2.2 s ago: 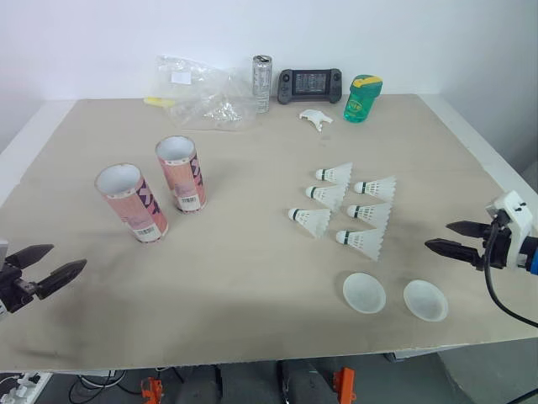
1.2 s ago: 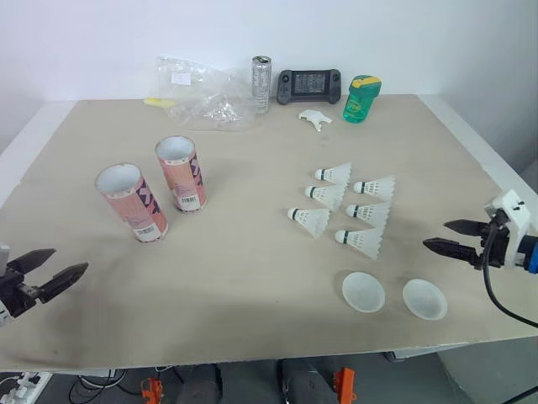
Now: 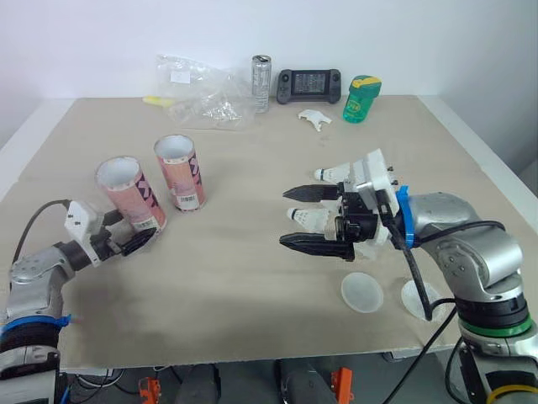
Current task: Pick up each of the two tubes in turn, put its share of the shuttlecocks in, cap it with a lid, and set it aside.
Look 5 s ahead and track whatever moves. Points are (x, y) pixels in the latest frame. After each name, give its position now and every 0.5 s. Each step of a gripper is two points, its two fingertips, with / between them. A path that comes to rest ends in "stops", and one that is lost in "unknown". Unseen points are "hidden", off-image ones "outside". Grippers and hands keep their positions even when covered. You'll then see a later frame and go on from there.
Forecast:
pink shuttlecock tube: (132, 197) (137, 193) (143, 200) (158, 217) (170, 230) (182, 243) (188, 251) (187, 250) (185, 250) (183, 252) (181, 256)
white shuttlecock: (361, 242) (361, 242) (361, 242) (362, 242) (363, 242) (364, 242) (345, 240) (297, 234) (248, 228) (219, 224) hidden
left gripper: (131, 210)/(156, 228) (142, 201)/(170, 217) (149, 209)/(171, 227) (163, 228)/(176, 250) (171, 240)/(178, 263) (179, 253)/(180, 277) (183, 260)/(180, 285) (181, 259)/(177, 285) (179, 259)/(174, 285) (176, 261)/(171, 287) (173, 266)/(169, 292)
right gripper: (282, 194)/(279, 240) (280, 198)/(274, 245) (300, 202)/(292, 246) (333, 211)/(324, 247) (347, 226)/(338, 252) (361, 242)/(353, 257) (352, 248)/(344, 257) (308, 241)/(301, 249) (263, 233)/(259, 242) (259, 221)/(254, 238) (314, 203)/(308, 238)

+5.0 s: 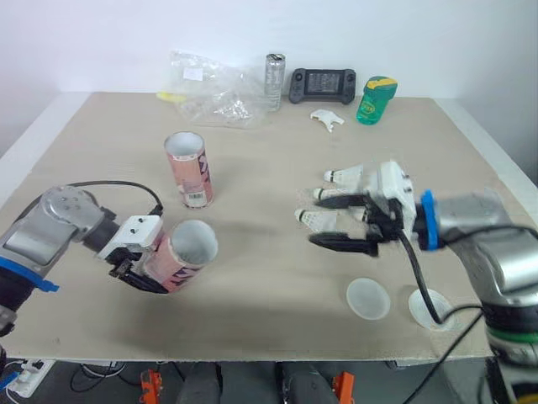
white shuttlecock: (311, 220) (311, 220) (311, 220) (263, 206) (226, 216) (198, 239) (185, 255) stops
white shuttlecock: (371, 215) (371, 215) (371, 215) hidden (371, 215) (371, 215) (371, 215) (369, 214) (368, 207) (373, 195) (300, 207)
right gripper: (314, 203)/(308, 238) (318, 223)/(311, 242) (304, 225)/(299, 229) (272, 215)/(269, 221) (240, 216)/(239, 225) (229, 210)/(235, 235) (302, 186)/(305, 229) (395, 198)/(375, 223) (387, 205)/(371, 222) (382, 202)/(374, 210) (311, 215)/(308, 222)

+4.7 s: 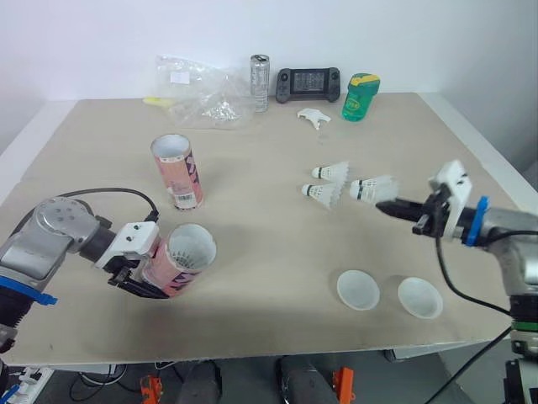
pink shuttlecock tube: (179, 260) (182, 254) (179, 255) (179, 256) (180, 256) (181, 257) (182, 258) (204, 244) (228, 236) (244, 235) (245, 233)
white shuttlecock: (375, 190) (250, 219) (224, 204) (219, 219) hidden hidden hidden hidden (228, 222) (244, 224) (245, 221)
white round plastic lid: (363, 293) (363, 293) (363, 293) (363, 293) (363, 293) (363, 293) (363, 293) (363, 293) (363, 293) (363, 293) (362, 280)
left gripper: (174, 271)/(170, 297) (177, 265)/(174, 290) (175, 265)/(171, 291) (175, 266)/(171, 292) (177, 266)/(173, 292) (179, 267)/(176, 292) (182, 267)/(178, 292) (207, 255)/(209, 281) (235, 247)/(240, 272) (255, 245)/(260, 268) (256, 243)/(261, 266)
right gripper: (380, 201)/(376, 205) (265, 225)/(263, 232) (239, 212)/(238, 220) (235, 221)/(235, 230) (216, 229)/(217, 237) (198, 237)/(200, 243) (180, 245)/(182, 250) (233, 218)/(240, 233) (294, 221)/(306, 245) (338, 252)/(352, 283) (347, 264)/(350, 270)

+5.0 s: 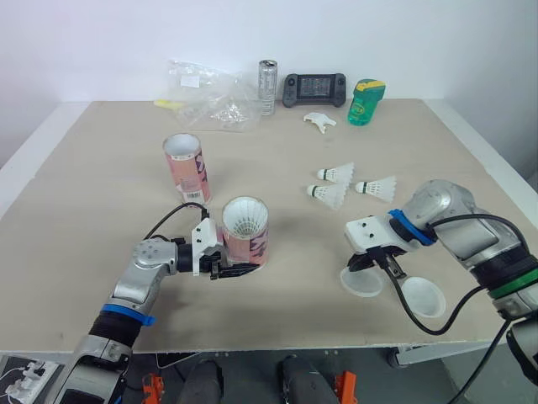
white round plastic lid: (362, 280) (298, 210) (255, 205) (254, 202) (247, 208) (246, 211) (249, 213) (249, 214) (242, 216) stops
left gripper: (256, 243)/(261, 266) (256, 243)/(260, 267) (254, 245)/(257, 269) (253, 246)/(255, 270) (253, 246)/(255, 270) (253, 246)/(255, 271) (253, 247)/(255, 271) (252, 248)/(254, 272) (248, 249)/(250, 273) (249, 251)/(251, 275) (243, 250)/(246, 281)
right gripper: (347, 264)/(350, 270) (289, 186)/(290, 193) (244, 182)/(247, 188) (240, 180)/(243, 187) (232, 185)/(234, 191) (233, 188)/(235, 194) (237, 191)/(240, 197) (237, 191)/(242, 202) (223, 188)/(237, 212) (237, 202)/(239, 211) (262, 213)/(264, 237)

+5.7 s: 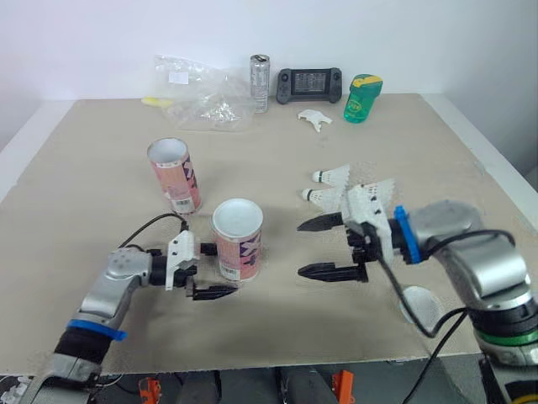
pink shuttlecock tube: (238, 240) (240, 239) (241, 238) (240, 238) (238, 237) (280, 192) (444, 138) (489, 177) (488, 188) (484, 185) (491, 189)
white round plastic lid: (237, 218) (239, 216) (240, 215) (239, 215) (237, 214) (283, 165) (469, 103) (517, 148) (519, 164) (512, 160) (522, 163)
left gripper: (235, 250)/(238, 289) (192, 242)/(205, 282) (175, 229)/(195, 270) (179, 226)/(199, 269) (185, 233)/(203, 276) (218, 218)/(232, 265) (253, 203)/(264, 246) (268, 191)/(279, 233) (263, 199)/(274, 241) (211, 213)/(229, 241) (169, 214)/(194, 230)
right gripper: (297, 228)/(298, 272) (272, 237)/(266, 275) (255, 238)/(248, 275) (247, 238)/(241, 270) (242, 239)/(234, 265) (276, 199)/(265, 221) (431, 145)/(413, 160) (471, 179)/(451, 191) (472, 208)/(440, 216) (451, 227)/(425, 235) (373, 218)/(355, 238)

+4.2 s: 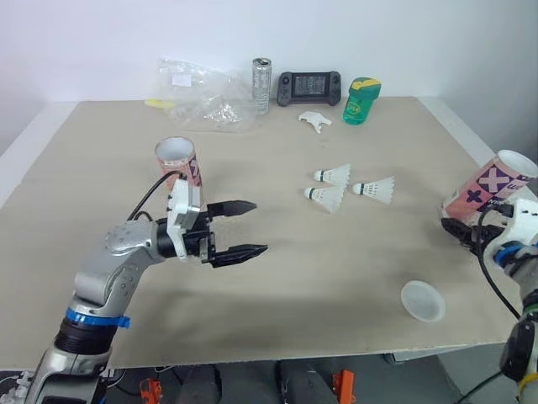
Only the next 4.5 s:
pink shuttlecock tube: (488, 188) (481, 183) (498, 193) (501, 195) (501, 195) (501, 195) (501, 195) (498, 193) stops
pink shuttlecock tube: (182, 173) (182, 173) (189, 170) (196, 169) (202, 168) (209, 167) (214, 172) (208, 209) (204, 231) (202, 230)
white shuttlecock: (327, 196) (327, 196) (335, 198) (337, 198) (337, 198) (337, 198) (337, 198) (335, 197) (318, 197) (280, 197)
white round plastic lid: (519, 163) (508, 157) (532, 167) (536, 169) (536, 169) (536, 169) (536, 169) (531, 166) stops
left gripper: (257, 205)/(268, 247) (180, 218)/(203, 237) (162, 211)/(188, 225) (178, 198)/(202, 211) (203, 183)/(224, 198) (212, 182)/(230, 196) (215, 185)/(230, 201) (203, 218)/(206, 238) (196, 239)/(191, 261) (195, 240)/(191, 262)
right gripper: (472, 214)/(441, 221) (437, 236)/(414, 244) (331, 206)/(316, 234) (305, 200)/(291, 234) (300, 199)/(285, 237) (314, 183)/(294, 220) (333, 177)/(308, 207) (338, 189)/(311, 208) (324, 198)/(302, 210) (282, 204)/(274, 213)

